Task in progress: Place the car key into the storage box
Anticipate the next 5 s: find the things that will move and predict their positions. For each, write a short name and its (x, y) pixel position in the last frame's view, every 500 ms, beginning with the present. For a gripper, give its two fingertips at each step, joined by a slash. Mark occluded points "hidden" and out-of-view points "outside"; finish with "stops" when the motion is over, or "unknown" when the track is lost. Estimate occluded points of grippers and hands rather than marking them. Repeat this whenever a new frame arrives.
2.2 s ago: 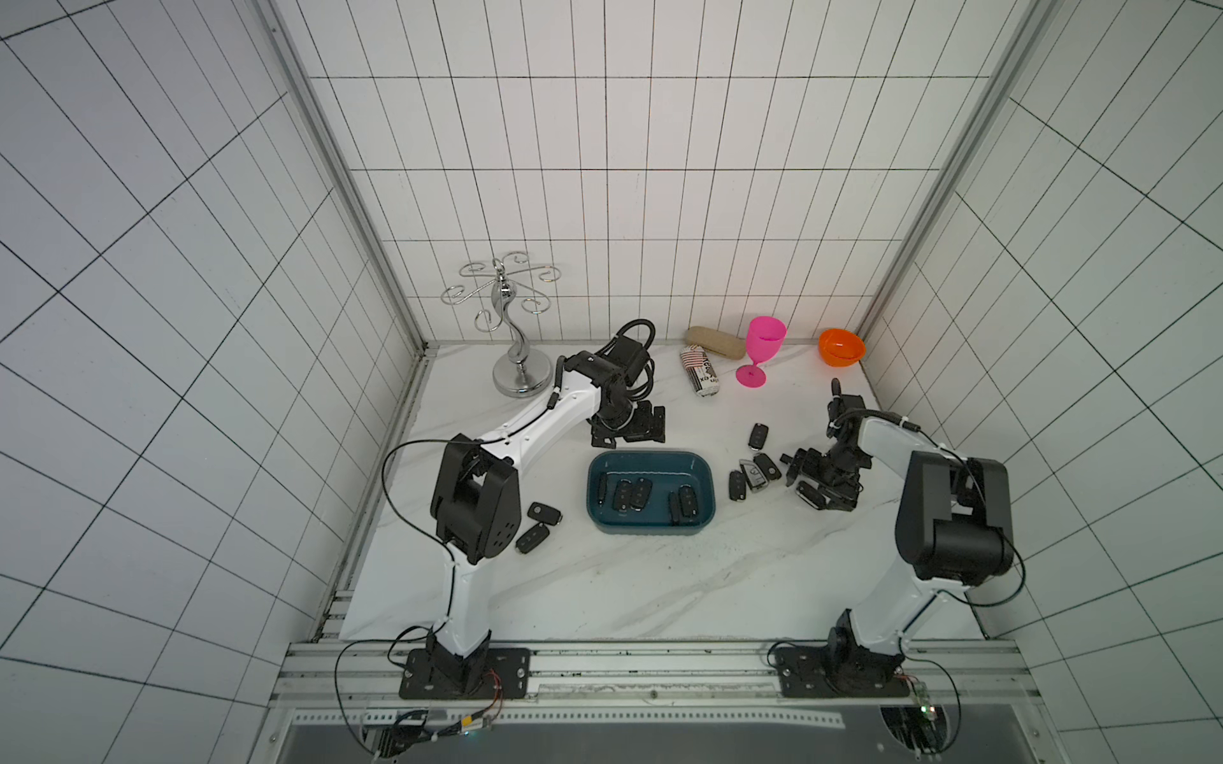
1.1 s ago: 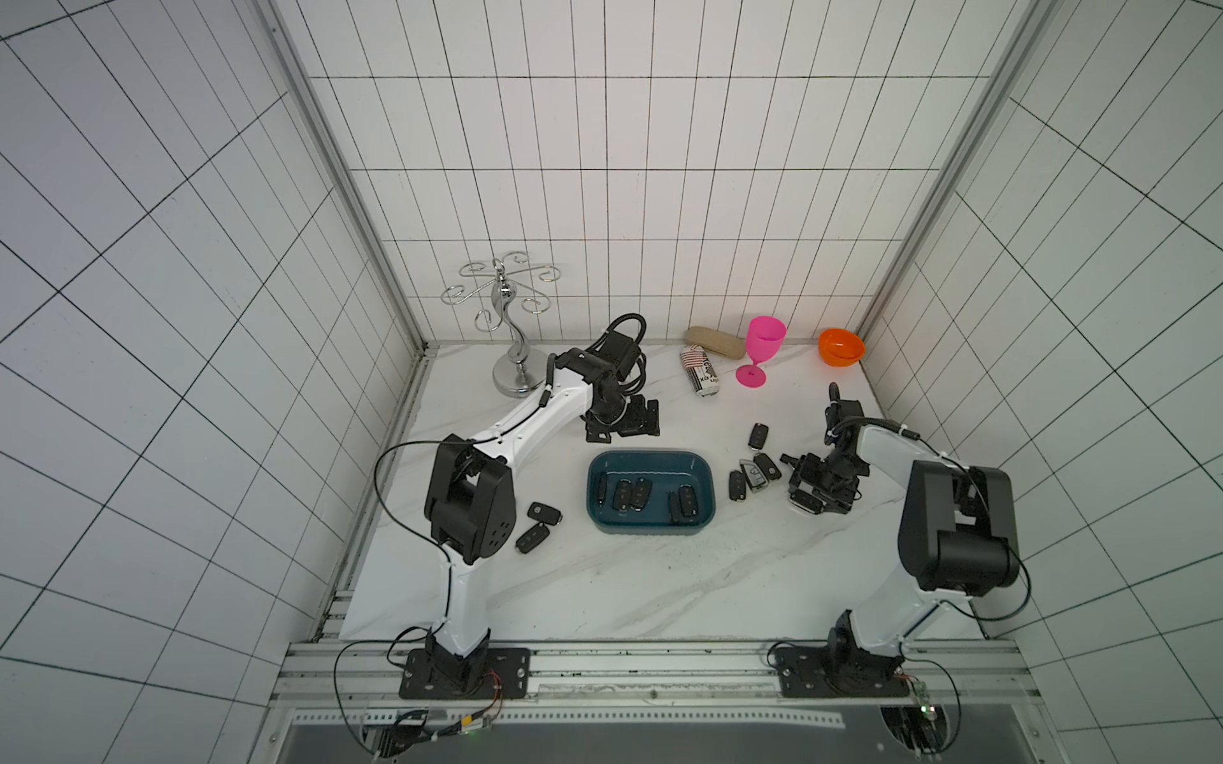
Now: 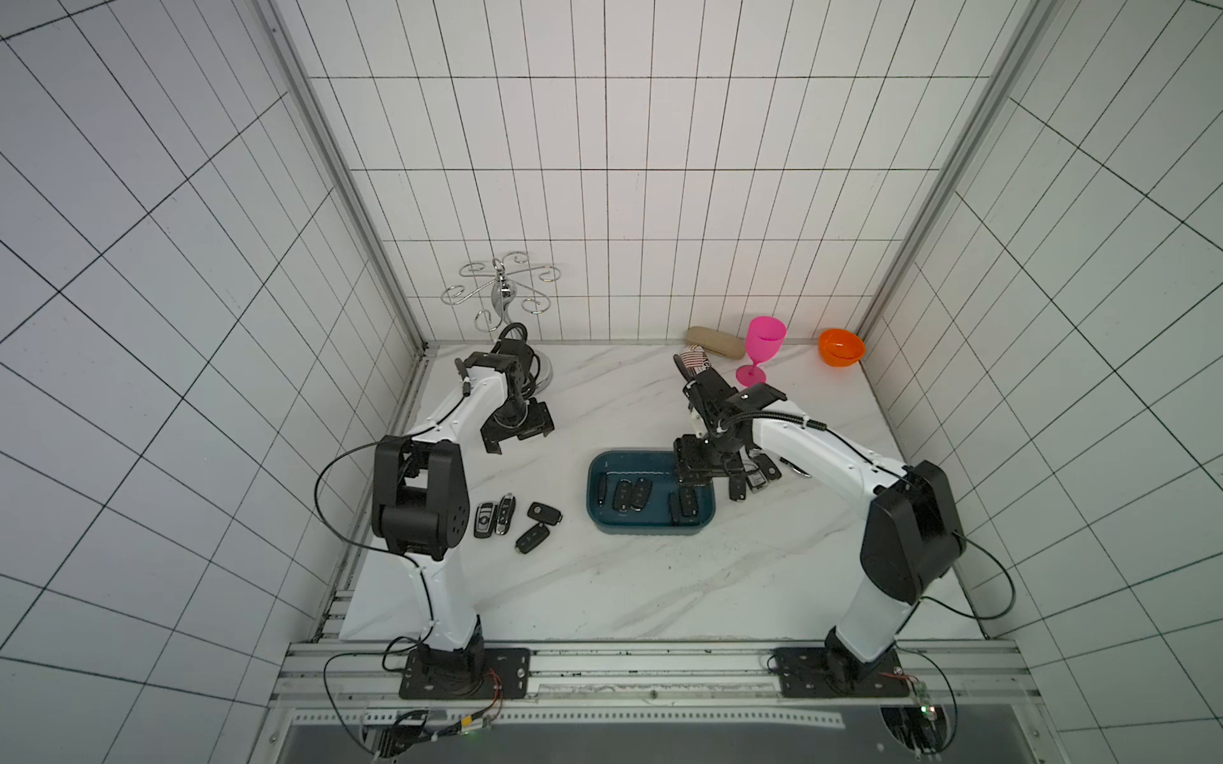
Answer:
black and silver car key: (694, 476) (661, 483) stops
black car key with logo: (545, 514) (545, 514) (545, 514) (545, 514) (543, 514) (545, 514) (545, 514) (545, 514) (547, 513) (549, 503) (557, 440)
robot's left gripper: (504, 449)/(544, 435) (500, 474)/(536, 457) (522, 494)/(553, 475) (540, 502)/(567, 480) (535, 509)/(562, 486) (530, 517)/(560, 492) (527, 524)/(559, 499) (532, 524)/(556, 506) (537, 516)/(554, 504) (542, 507)/(553, 500) (548, 430)/(561, 425)
robot's right gripper: (675, 474)/(707, 474) (650, 481)/(680, 477) (646, 483)/(676, 478) (644, 481)/(674, 475) (647, 490)/(676, 484) (646, 491)/(675, 485) (644, 491)/(677, 485) (643, 491)/(682, 483) (642, 471)/(684, 462) (678, 449)/(725, 445) (763, 457)/(810, 475)

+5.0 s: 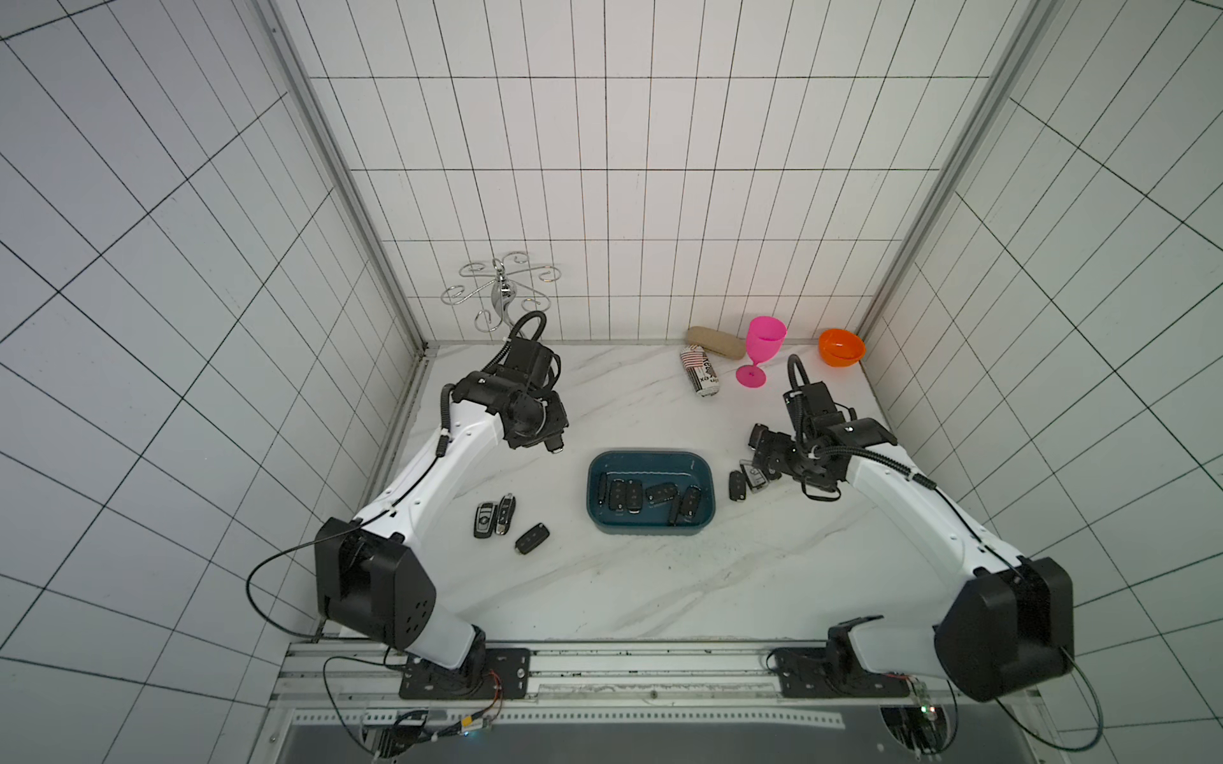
black car key with logo: (552, 437) (623, 474) (639, 487) (647, 495) stops
chrome-trimmed car key: hidden (795, 464) (795, 464) (795, 464) (795, 464) (795, 464) (795, 464) (796, 464) (799, 464) (758, 462) (715, 459)
robot's left gripper: (546, 432)/(558, 427) (619, 462)/(633, 463) (645, 488)/(658, 492) (649, 489)/(662, 493) (644, 487)/(657, 490) (642, 486)/(659, 490) (636, 489)/(667, 496) (632, 464)/(672, 472) (552, 432)/(593, 427) (513, 447)/(552, 436) (501, 451)/(537, 436)
robot's right gripper: (759, 457)/(807, 473) (794, 453)/(833, 486) (790, 458)/(826, 493) (790, 465)/(827, 499) (797, 437)/(822, 478) (795, 446)/(814, 486) (791, 454)/(809, 490) (794, 458)/(803, 479) (795, 460)/(802, 475) (795, 433)/(807, 446) (706, 453)/(712, 455)

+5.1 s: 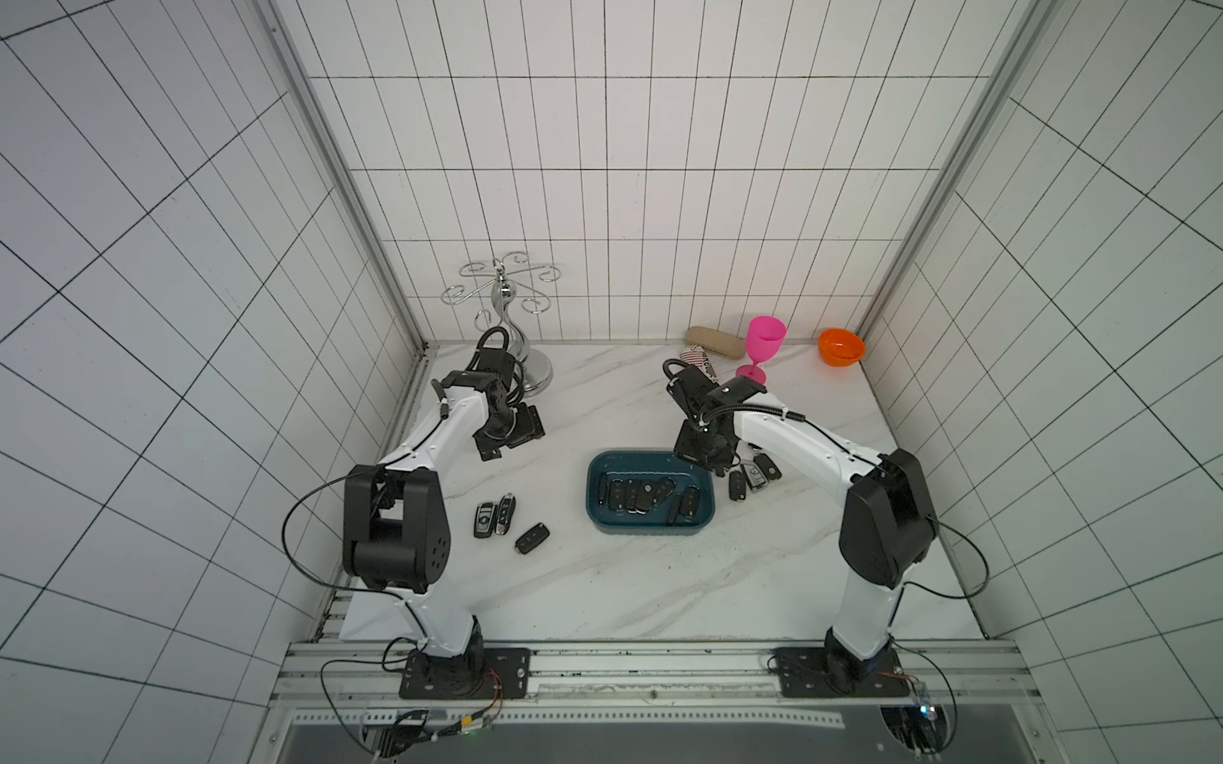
chrome-trimmed car key: (703, 458) (709, 457) (715, 456) (715, 456) (709, 456) (707, 456) (707, 458) (705, 460) (705, 452) (711, 435) (686, 458)
robot's right gripper: (695, 461)/(701, 463) (687, 447)/(715, 453) (717, 439)/(754, 445) (697, 438)/(731, 447) (695, 449)/(728, 460) (688, 453)/(722, 463) (695, 458)/(713, 465) (694, 459)/(709, 465) (705, 438)/(719, 443) (710, 417)/(725, 421) (684, 437)/(702, 437)

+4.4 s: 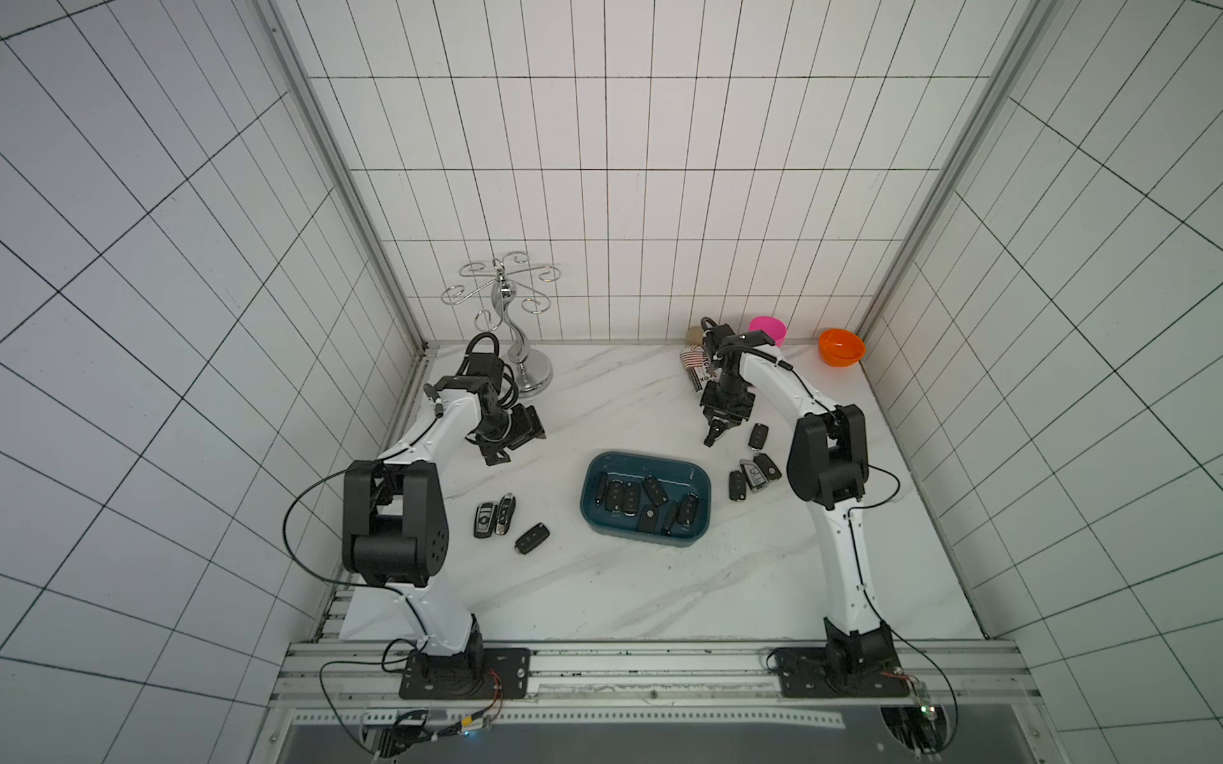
chrome-trimmed car key: (715, 432) (689, 455) (661, 478) (634, 500) stops
robot's left gripper: (512, 456)/(544, 437) (512, 456)/(544, 436) (512, 456)/(544, 437) (509, 458)/(544, 436) (503, 463)/(542, 441) (507, 472)/(546, 456) (513, 524)/(553, 502) (517, 552)/(555, 519) (515, 553)/(553, 520) (517, 554)/(552, 525) (522, 550)/(548, 531)
robot's right gripper: (713, 420)/(728, 425) (690, 426)/(707, 427) (637, 473)/(653, 469) (623, 491)/(638, 487) (612, 495)/(640, 486) (613, 480)/(655, 465) (649, 449)/(694, 440) (674, 444)/(720, 439) stops

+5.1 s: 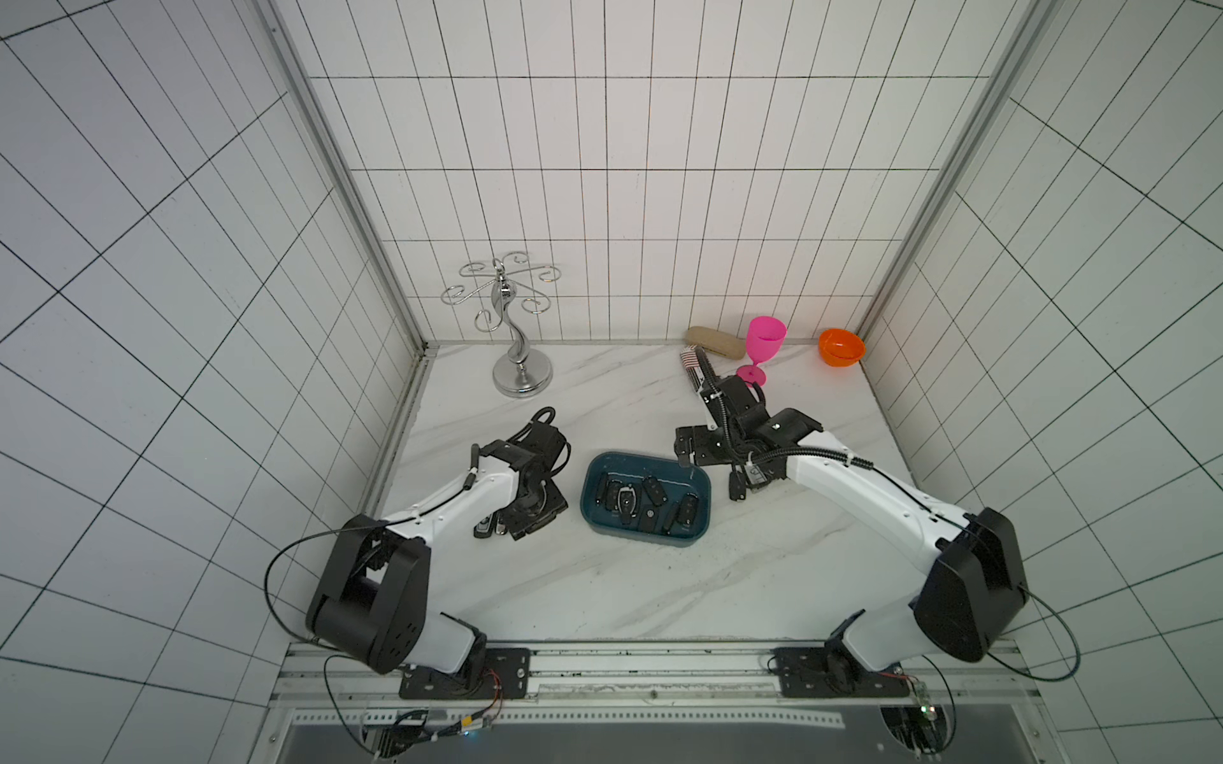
long black car key: (539, 520) (569, 466) (629, 487) (640, 495) (643, 499) stops
small black car key: hidden (759, 435) (759, 435) (759, 435) (759, 435) (759, 435) (759, 435) (758, 427) (731, 437) (684, 470) (693, 490)
robot's left gripper: (525, 530)/(553, 512) (561, 469)/(593, 458) (616, 481)/(648, 483) (626, 497)/(657, 502) (628, 497)/(663, 504) (629, 490)/(674, 499) (561, 430)/(609, 423) (494, 470)/(539, 452) (486, 479)/(529, 459) stops
robot's right gripper: (678, 446)/(724, 443) (750, 421)/(794, 440) (777, 456)/(816, 486) (777, 458)/(817, 487) (758, 424)/(798, 446) (748, 432)/(788, 447) (750, 436)/(767, 442) (752, 436)/(766, 440) (726, 401)/(742, 403) (672, 467)/(687, 465) (673, 502)/(688, 498)

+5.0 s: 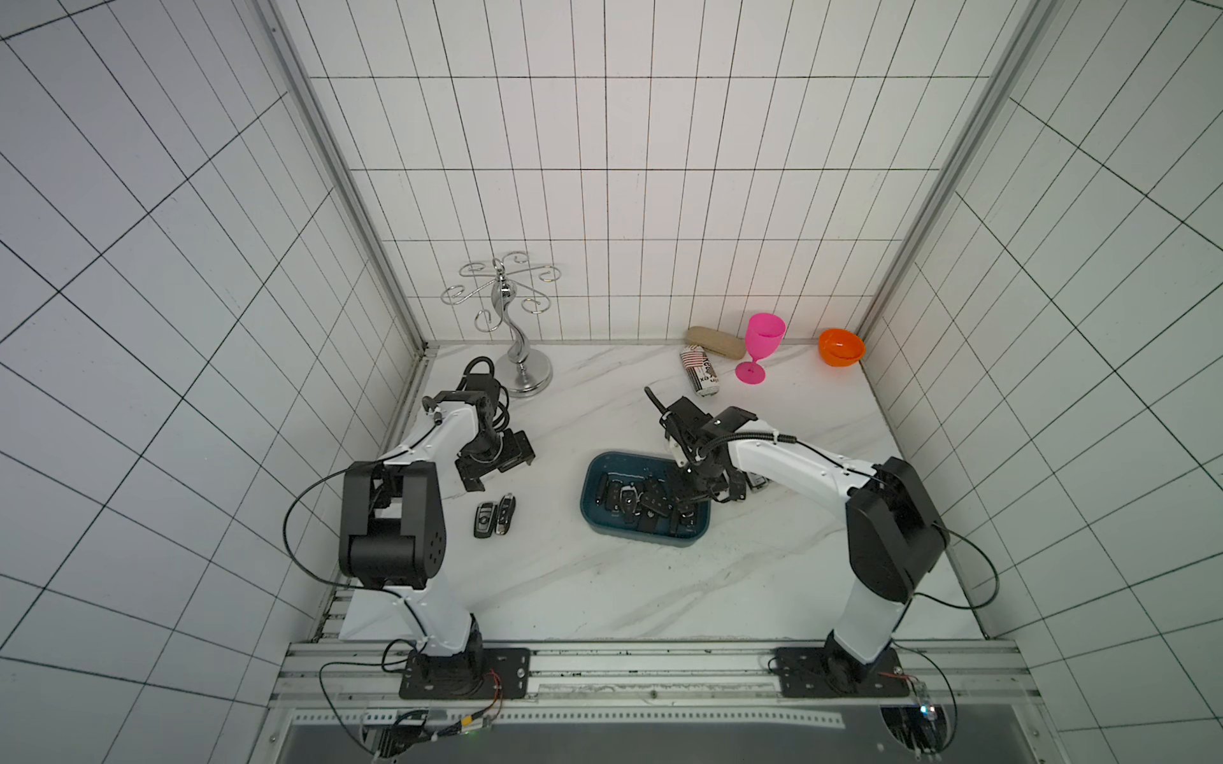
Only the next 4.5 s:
slim black car key: (504, 514) (504, 514) (504, 514) (504, 514) (505, 515) (509, 522) (519, 536) (530, 543) stops
robot's left gripper: (487, 486)/(528, 464) (490, 502)/(530, 477) (488, 502)/(529, 478) (494, 497)/(536, 477) (501, 496)/(543, 480) (512, 505)/(552, 492) (518, 530)/(559, 517) (526, 559)/(559, 547) (538, 557)/(551, 552) (539, 558)/(550, 554)
robot's right gripper: (673, 502)/(688, 499) (668, 508)/(691, 502) (660, 507)/(689, 499) (658, 507)/(688, 500) (655, 507)/(688, 499) (660, 499)/(696, 489) (661, 499)/(697, 489) (663, 494)/(699, 485) (666, 492)/(702, 483) (685, 478)/(722, 473)

